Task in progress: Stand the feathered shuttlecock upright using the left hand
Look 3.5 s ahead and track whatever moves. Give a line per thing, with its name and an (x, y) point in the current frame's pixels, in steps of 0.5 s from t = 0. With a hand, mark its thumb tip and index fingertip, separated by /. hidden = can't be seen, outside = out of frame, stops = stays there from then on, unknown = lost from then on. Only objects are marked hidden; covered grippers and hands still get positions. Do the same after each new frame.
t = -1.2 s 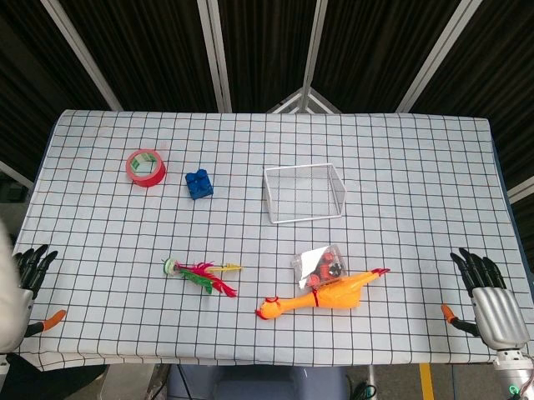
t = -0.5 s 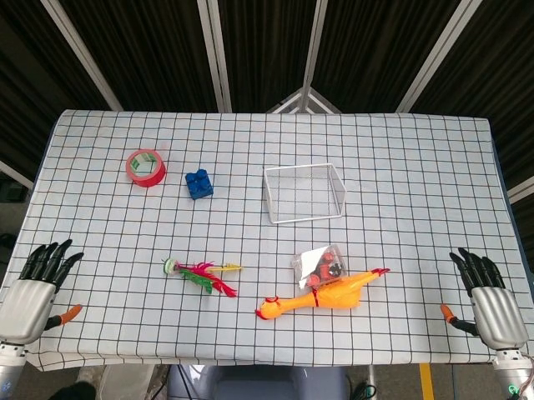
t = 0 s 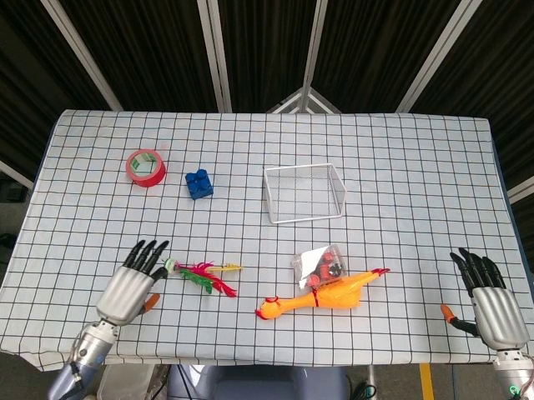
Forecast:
colorful feathered shuttlecock: (200, 275) (200, 275) (201, 275) (202, 275) (204, 275) (192, 255) (191, 257) (188, 263)
left robot hand: (158, 296)/(165, 274) (197, 289)/(204, 273) (202, 288)/(209, 274) (203, 286)/(209, 274) (197, 276)/(202, 266) (182, 265)/(186, 257) (180, 269)/(183, 256) (164, 280)/(167, 231)

